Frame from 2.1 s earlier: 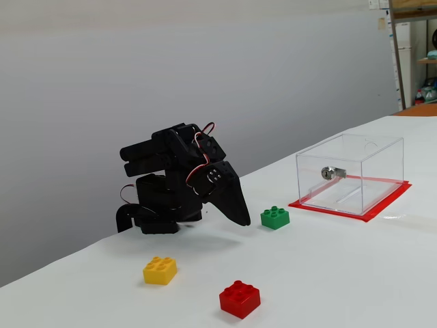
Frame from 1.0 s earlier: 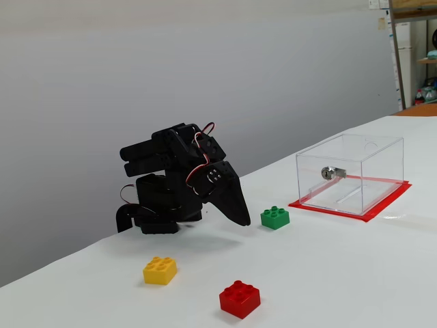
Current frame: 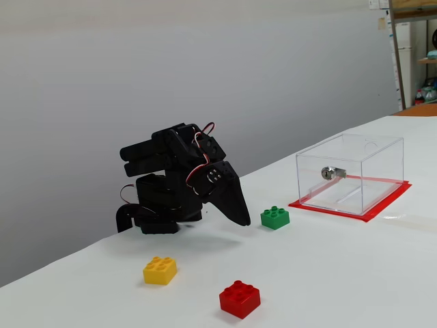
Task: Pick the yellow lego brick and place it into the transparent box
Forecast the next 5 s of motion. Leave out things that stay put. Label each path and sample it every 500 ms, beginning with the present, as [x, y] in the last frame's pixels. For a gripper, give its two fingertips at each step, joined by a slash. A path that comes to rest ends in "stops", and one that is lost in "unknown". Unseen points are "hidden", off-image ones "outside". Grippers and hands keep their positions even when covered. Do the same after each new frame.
gripper: [244, 229]/[244, 229] [244, 229]/[244, 229] [243, 229]/[243, 229] [245, 224]/[245, 224] [248, 188]/[248, 188] [236, 165]/[236, 165] [196, 186]/[195, 186] [167, 197]/[166, 197] [145, 224]/[145, 224] [144, 240]/[107, 243] [154, 247]/[109, 252]

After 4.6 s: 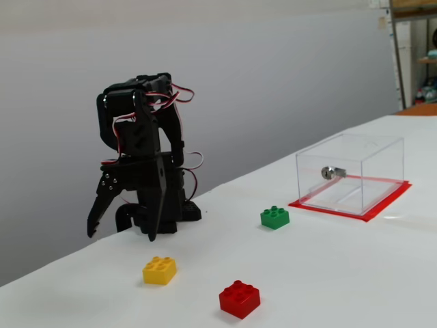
yellow lego brick: [160, 271] [160, 271] [160, 271] [160, 271] [160, 271] [161, 269] [166, 250] [172, 227] [226, 163] [264, 135] [294, 119]
gripper: [145, 241]/[102, 244] [157, 250]/[111, 255] [164, 261]/[119, 267] [169, 267]/[125, 273] [169, 267]/[125, 273] [169, 273]/[152, 275] [169, 272]/[153, 275] [180, 241]/[163, 243] [240, 161]/[226, 165] [284, 96]/[274, 99] [306, 82]/[302, 85]

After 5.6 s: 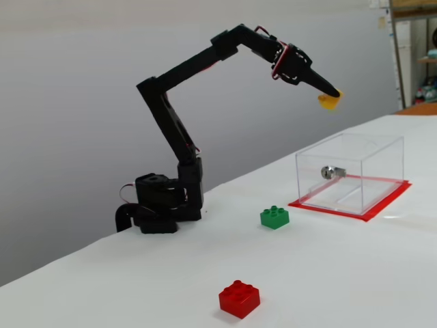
yellow lego brick: [330, 99] [346, 108] [350, 109] [342, 154] [336, 188] stops
gripper: [335, 93]/[338, 94] [350, 102]/[356, 103] [352, 102]/[357, 103] [352, 102]/[361, 105] [352, 102]/[361, 105] [346, 98]/[349, 99] [324, 96]/[324, 97] [295, 106]/[293, 106] [270, 138]/[270, 138] [258, 176]/[258, 176] [251, 197]/[251, 197]

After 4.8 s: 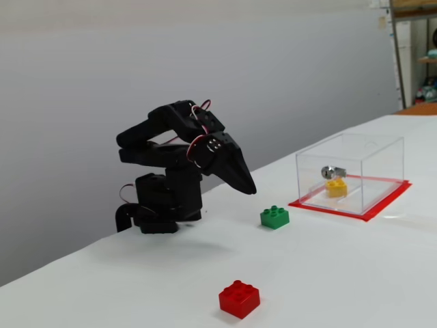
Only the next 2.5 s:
gripper: [252, 192]/[252, 192] [250, 216]/[250, 216] [250, 227]/[250, 227] stops

